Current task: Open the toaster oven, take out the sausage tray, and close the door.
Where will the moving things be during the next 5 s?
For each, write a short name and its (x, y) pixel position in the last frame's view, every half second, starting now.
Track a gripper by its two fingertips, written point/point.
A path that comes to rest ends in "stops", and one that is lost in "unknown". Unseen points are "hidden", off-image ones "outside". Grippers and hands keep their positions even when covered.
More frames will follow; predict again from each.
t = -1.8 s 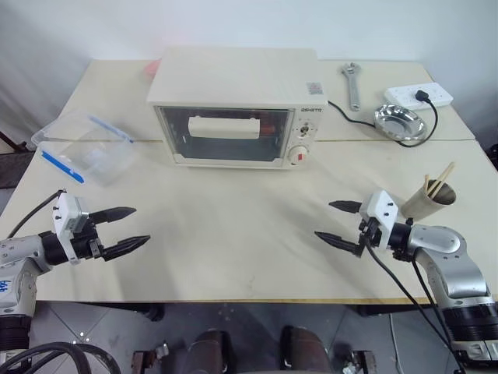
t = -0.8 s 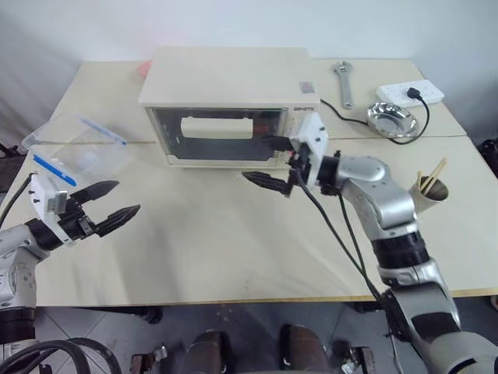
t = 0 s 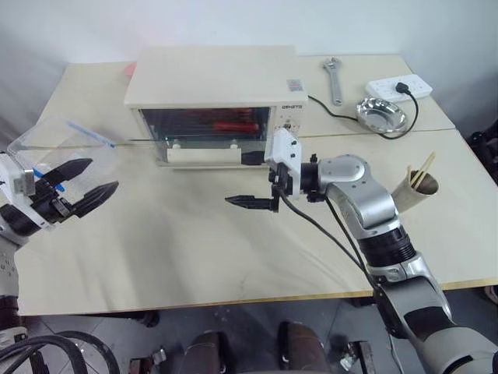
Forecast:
glass toaster oven door: (205, 149) (207, 155) (208, 163) (213, 176) (218, 188) (216, 192) (211, 192) (211, 192) (211, 192) (211, 192) (205, 195)
metal baking tray: (212, 119) (213, 119) (214, 119) (217, 118) (221, 118) (217, 118) (212, 119) (212, 119) (212, 119) (212, 119) (206, 128)
red sausage: (237, 126) (238, 126) (238, 126) (242, 126) (246, 126) (242, 126) (236, 126) (236, 126) (236, 126) (234, 126) (227, 136)
red sausage: (195, 111) (195, 111) (196, 111) (200, 111) (204, 111) (200, 111) (195, 111) (195, 111) (195, 111) (193, 111) (185, 115)
left gripper: (93, 160)/(119, 182) (118, 154)/(129, 165) (144, 151)/(146, 155) (166, 162)/(167, 165) (177, 186)/(178, 189) (172, 175)/(178, 184) (141, 152)/(170, 174) (129, 155)/(163, 171) (130, 151)/(164, 166) (134, 145)/(167, 160) (138, 131)/(168, 150)
right gripper: (236, 158)/(225, 199) (237, 165)/(226, 205) (240, 175)/(228, 215) (267, 195)/(257, 233) (281, 175)/(271, 214) (251, 146)/(238, 183) (226, 131)/(219, 154) (223, 129)/(219, 148) (225, 131)/(223, 142) (226, 133)/(226, 138) (223, 143)/(223, 147)

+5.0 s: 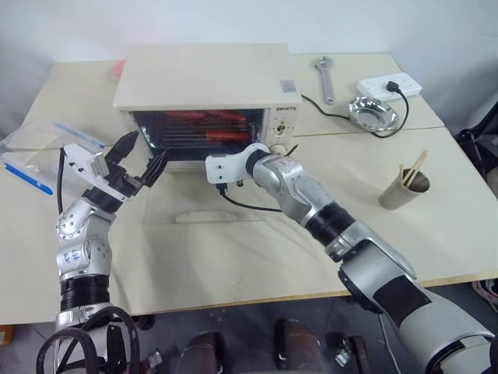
glass toaster oven door: (205, 195) (208, 194) (212, 192) (213, 192) (216, 191) (217, 191) stops
metal baking tray: (206, 128) (209, 141) (214, 157) (216, 164) (210, 172) (204, 185) (199, 199) (205, 207) (205, 214) (206, 210) (168, 213)
red sausage: (227, 136) (231, 153) (240, 169) (246, 176) (246, 182) (245, 191) (244, 200) (246, 204) (249, 218) (249, 206) (215, 196)
red sausage: (185, 115) (186, 129) (191, 145) (191, 173) (187, 198) (186, 214) (185, 231) (193, 241) (202, 246) (209, 241) (185, 242)
wrinkled red sausage: (226, 115) (227, 128) (232, 141) (232, 160) (227, 176) (224, 188) (223, 199) (226, 206) (231, 216) (235, 205) (199, 201)
left gripper: (138, 131)/(168, 150) (137, 129)/(168, 145) (134, 129)/(165, 146) (129, 144)/(155, 157) (135, 170)/(152, 178) (153, 180)/(159, 187) (169, 189)/(167, 195) (174, 200)/(172, 205) (178, 210)/(176, 215) (179, 209)/(177, 214) (143, 223)/(144, 228)
right gripper: (223, 143)/(223, 147) (226, 158)/(226, 163) (233, 176)/(233, 180) (239, 184)/(239, 188) (240, 190)/(241, 194) (240, 199)/(242, 204) (239, 209)/(242, 213) (242, 214)/(245, 219) (239, 204)/(245, 234) (255, 192)/(258, 240) (279, 212)/(279, 227)

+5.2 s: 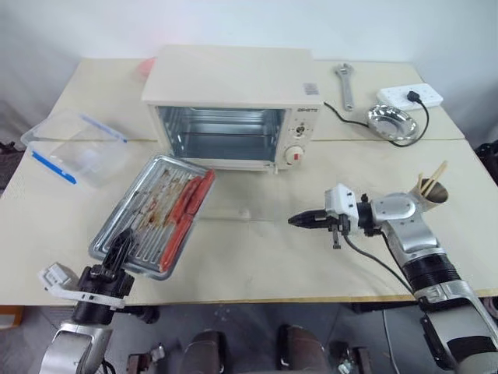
glass toaster oven door: (220, 192) (220, 192) (217, 181) (216, 136) (213, 136) (222, 135) (227, 134) (230, 134) (221, 134) (210, 134) (212, 134)
metal baking tray: (153, 215) (93, 214) (65, 231) (89, 226) (133, 221) (195, 218) (229, 217) (247, 223) (241, 227) (235, 229) (237, 229)
red sausage: (201, 192) (139, 184) (103, 194) (130, 192) (178, 196) (242, 209) (268, 225) (279, 246) (272, 248) (267, 246) (268, 246)
red sausage: (176, 243) (126, 238) (98, 248) (121, 245) (157, 246) (204, 247) (222, 244) (229, 248) (223, 253) (216, 254) (218, 253)
wrinkled red sausage: (184, 199) (124, 195) (89, 206) (116, 204) (163, 205) (227, 211) (254, 221) (267, 235) (261, 239) (254, 238) (255, 238)
left gripper: (129, 228)/(132, 233) (73, 238)/(76, 243) (45, 258)/(48, 262) (68, 249)/(72, 253) (110, 238)/(112, 242) (170, 220)/(170, 224) (203, 208)/(202, 212) (222, 206)/(219, 210) (210, 205)/(206, 212) (175, 203)/(175, 219) (153, 200)/(161, 228)
right gripper: (288, 220)/(288, 222) (272, 221)/(272, 224) (264, 192)/(264, 195) (258, 144)/(258, 147) (279, 175)/(282, 203) (307, 175)/(308, 212) (319, 183)/(320, 219) (326, 192)/(327, 228) (327, 188)/(327, 224) (322, 183)/(322, 219) (315, 179)/(316, 216)

